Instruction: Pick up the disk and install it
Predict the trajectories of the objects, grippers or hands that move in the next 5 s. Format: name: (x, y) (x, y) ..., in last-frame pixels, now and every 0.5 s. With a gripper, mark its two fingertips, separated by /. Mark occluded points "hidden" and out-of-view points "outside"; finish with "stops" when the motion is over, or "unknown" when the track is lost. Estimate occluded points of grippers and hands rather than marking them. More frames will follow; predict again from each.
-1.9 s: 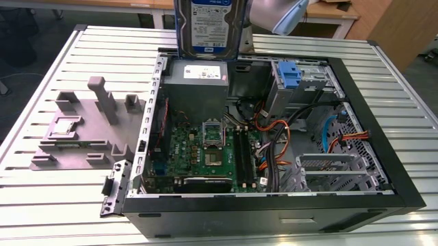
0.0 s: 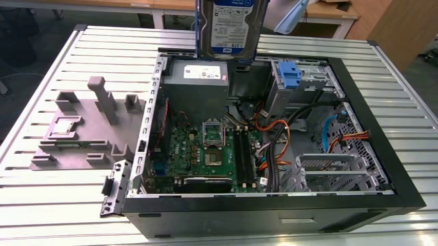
hard drive in blue caddy: (231, 18) (231, 18) (232, 18) (232, 19) (233, 20) (233, 22) (234, 25) (234, 28) (234, 30) (235, 32) (235, 34)
gripper: outside outside outside outside outside/(215, 1) outside/(216, 3) outside/(216, 5) outside/(216, 8) outside/(216, 10) (215, 2)/(216, 12) (216, 4)/(216, 14)

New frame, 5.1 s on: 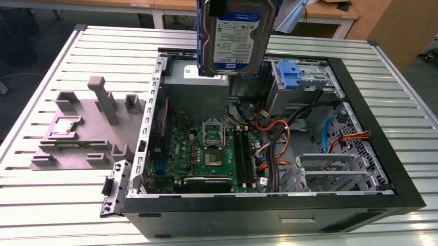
hard drive in blue caddy: (235, 34) (236, 36) (236, 37) (236, 38) (236, 38) (236, 38) (237, 40) (237, 40) (237, 40) (239, 40) (242, 40)
gripper: (216, 4)/(217, 14) (216, 6)/(217, 17) (216, 7)/(217, 17) (216, 7)/(217, 17) (216, 7)/(217, 17) (216, 8)/(217, 19) (216, 9)/(217, 20) (216, 9)/(217, 20) (216, 9)/(217, 20) (218, 10)/(219, 20) (222, 10)/(223, 21)

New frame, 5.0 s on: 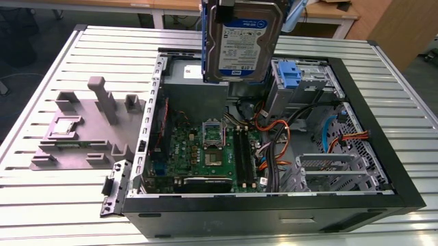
hard drive in blue caddy: (242, 40) (243, 41) (244, 44) (246, 50) (251, 51) (257, 51) (263, 52) (268, 52) (270, 54) (272, 56) (274, 59)
gripper: (222, 10)/(223, 21) (222, 10)/(223, 21) (222, 13)/(224, 24) (223, 20)/(225, 31) (236, 22)/(238, 34) (250, 24)/(252, 35) (250, 24)/(253, 36) (250, 24)/(253, 36) (250, 25)/(253, 37) (251, 28)/(254, 40) (252, 31)/(255, 44)

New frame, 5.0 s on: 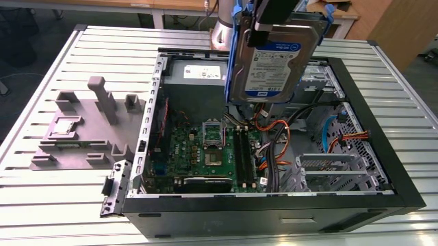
hard drive in blue caddy: (274, 59) (280, 63) (285, 65) (289, 66) (291, 68) (293, 69) (294, 71) (296, 73) (300, 77) (304, 81) (308, 85)
gripper: (252, 31)/(255, 44) (256, 35)/(260, 48) (268, 38)/(272, 51) (269, 38)/(273, 51) (270, 38)/(274, 51) (270, 38)/(274, 51) (270, 40)/(274, 53) (274, 44)/(279, 58) (284, 47)/(289, 61) (288, 52)/(293, 66) (290, 59)/(296, 75)

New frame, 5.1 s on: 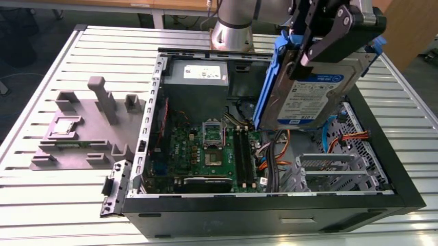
hard drive in blue caddy: (309, 86) (310, 87) (310, 88) (312, 89) (316, 90) (320, 92) (325, 96) (328, 100) stops
gripper: (290, 61)/(296, 76) (291, 62)/(297, 78) (291, 62)/(297, 78) (291, 62)/(297, 78) (294, 63)/(299, 78) (300, 65)/(306, 81) (307, 70)/(313, 86) (310, 75)/(316, 91) stops

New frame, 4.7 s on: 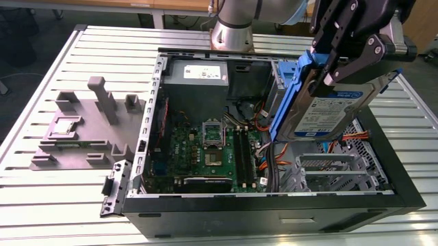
hard drive in blue caddy: (329, 100) (329, 100) (332, 101) (337, 102) (341, 106) (348, 113) (356, 116) (362, 119) (366, 123) (366, 127) (365, 130)
gripper: (310, 76)/(317, 91) (310, 76)/(317, 91) (312, 76)/(318, 91) (319, 77)/(326, 93) (323, 83)/(330, 99) (329, 89)/(336, 105) (338, 94)/(346, 110) (347, 97)/(355, 113) (350, 101)/(359, 117) (350, 106)/(359, 123) (349, 109)/(357, 126)

